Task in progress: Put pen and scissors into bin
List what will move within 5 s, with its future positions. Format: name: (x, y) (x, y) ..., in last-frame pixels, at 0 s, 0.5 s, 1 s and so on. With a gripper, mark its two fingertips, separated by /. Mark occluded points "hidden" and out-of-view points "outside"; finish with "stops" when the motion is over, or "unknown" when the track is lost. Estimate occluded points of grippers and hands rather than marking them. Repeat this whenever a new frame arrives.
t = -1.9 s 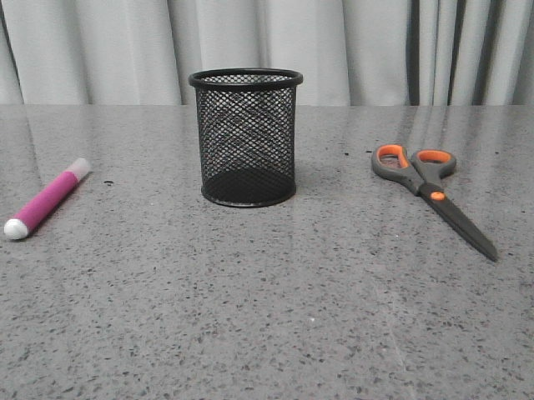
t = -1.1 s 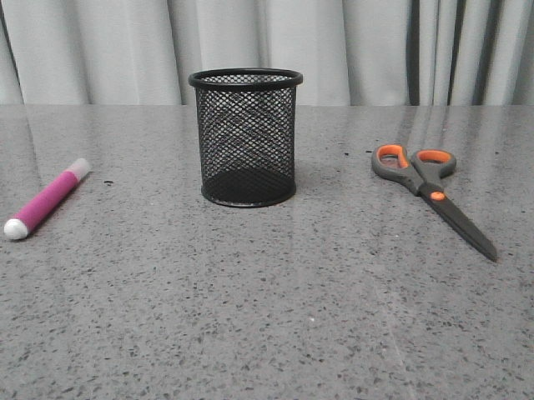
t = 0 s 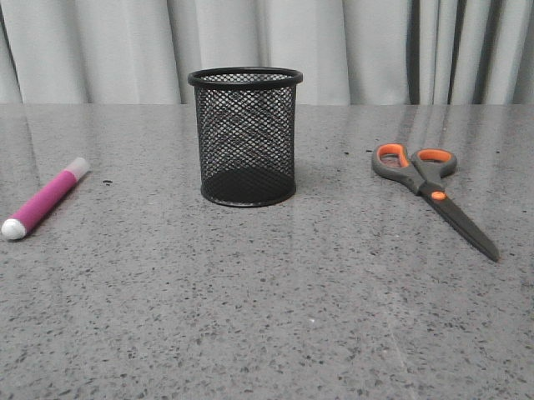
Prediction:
pink pen with white cap: (48, 198) (48, 198) (48, 198) (48, 198) (48, 198) (49, 197) (51, 193) (52, 192) hidden hidden (260, 42)
robot's left gripper: outside outside outside outside (10, 136)/(44, 129) (47, 168)/(78, 172) (60, 187)/(90, 192) (89, 192)/(97, 194) outside outside (292, 1)/outside

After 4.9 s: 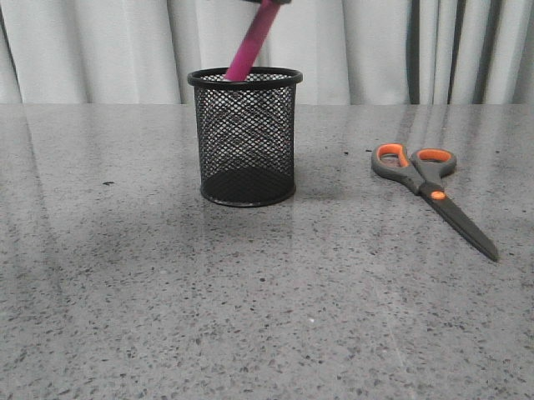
pink pen with white cap: (259, 28) (265, 100) (259, 108) (253, 116) stops
robot's left gripper: outside (284, 12)/(313, 9) outside outside outside outside stops
robot's right gripper: outside outside outside (483, 102)/(521, 114) (462, 113)/(501, 128) (432, 152)/(472, 150) (410, 191)/(450, 188) (400, 190)/(439, 187) (396, 191)/(434, 186) (399, 191)/(429, 187) (408, 183)/(429, 180)

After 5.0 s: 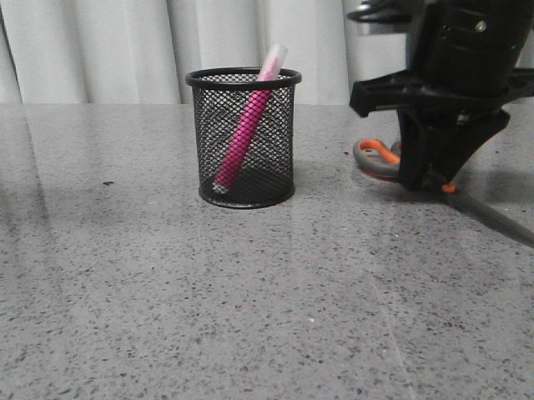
pink pen with white cap: (250, 119) (250, 119) (250, 119) (250, 119) (250, 119) (250, 119) (247, 119) (239, 116) (234, 115) stops
gray and orange scissors: (439, 184) (441, 45) (335, 20) (253, 2) (264, 19) (261, 56) (249, 65) (232, 79) (222, 88) stops
robot's right gripper: (408, 183)/(429, 180) (413, 34)/(436, 35) outside outside outside (234, 34)/(255, 37) (222, 27)/(255, 32) outside outside outside outside

